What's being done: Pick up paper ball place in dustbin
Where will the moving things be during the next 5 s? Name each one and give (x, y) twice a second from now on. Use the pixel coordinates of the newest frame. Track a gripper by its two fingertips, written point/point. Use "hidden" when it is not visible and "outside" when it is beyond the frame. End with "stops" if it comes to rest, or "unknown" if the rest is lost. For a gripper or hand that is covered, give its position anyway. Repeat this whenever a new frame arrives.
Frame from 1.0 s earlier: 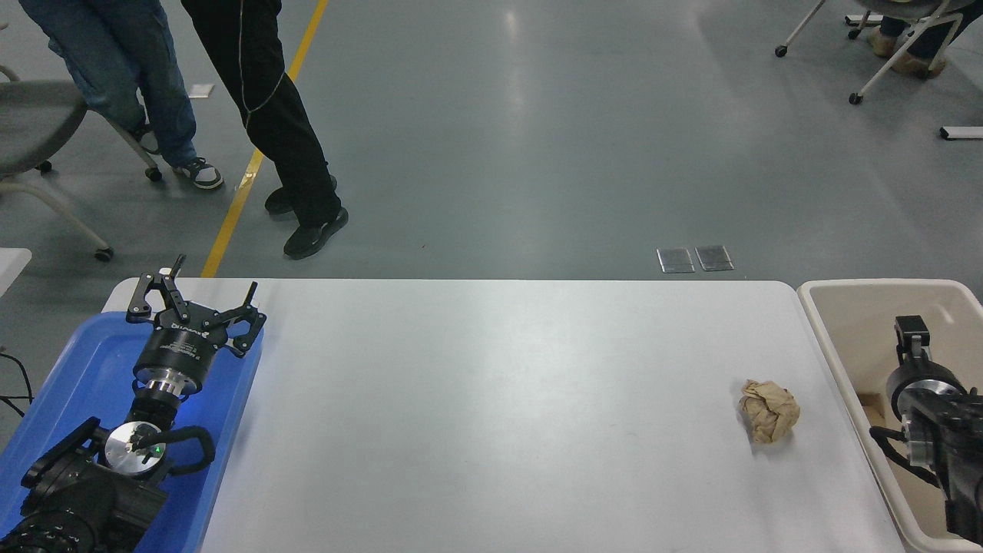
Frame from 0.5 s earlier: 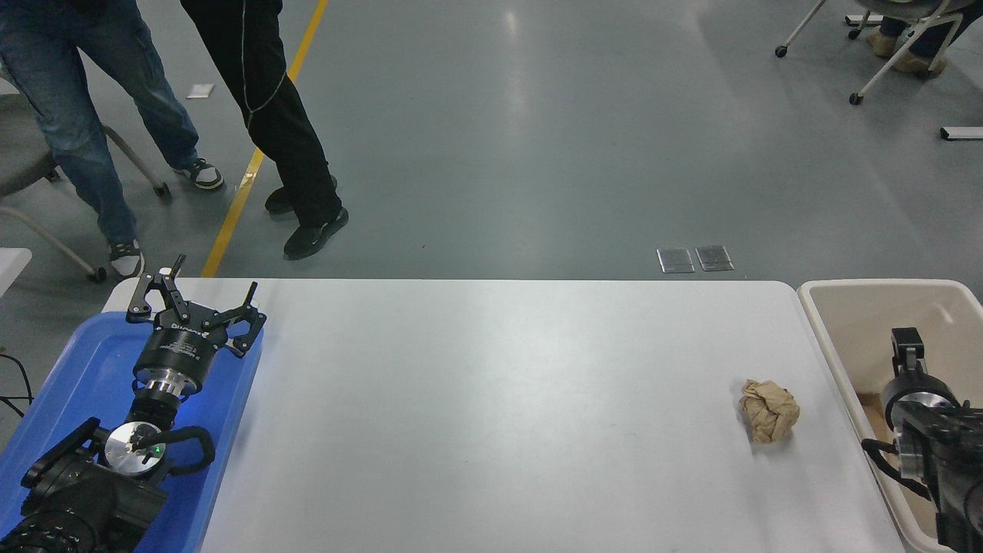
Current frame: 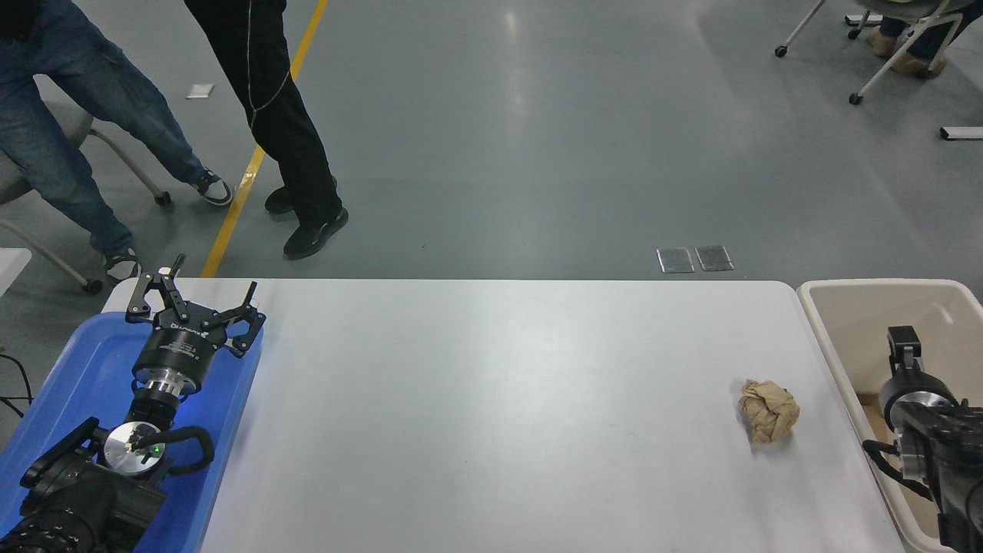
crumpled brown paper ball: (769, 410) (769, 410) (769, 410) (769, 410) (769, 410) (769, 410) (769, 410) (767, 409) (766, 403) (767, 393) (732, 369)
robot's right gripper: (895, 338)/(900, 394) (831, 286)/(851, 337) (737, 305)/(790, 336) (757, 338)/(830, 362) (737, 316)/(820, 343) (742, 330)/(816, 358) (760, 379)/(821, 409) (733, 396)/(788, 425) (770, 408)/(770, 408) (775, 395)/(775, 395) (733, 366)/(733, 366)

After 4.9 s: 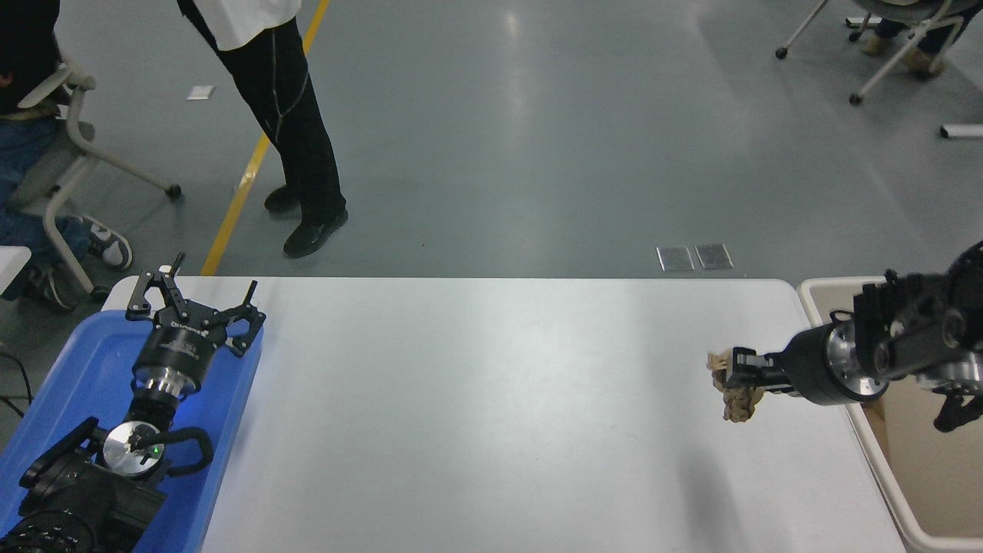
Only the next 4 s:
crumpled brown paper ball: (736, 386) (719, 302) (724, 279) (796, 274) (896, 311) (952, 391) (949, 416) hidden hidden
robot's right gripper: (741, 381)/(741, 381) (719, 304)/(719, 304) (715, 273)/(715, 273) (778, 253)/(778, 253) (910, 318)/(910, 318) (961, 393)/(961, 393) (941, 396)/outside (909, 379)/(960, 425) (737, 344)/(794, 371)

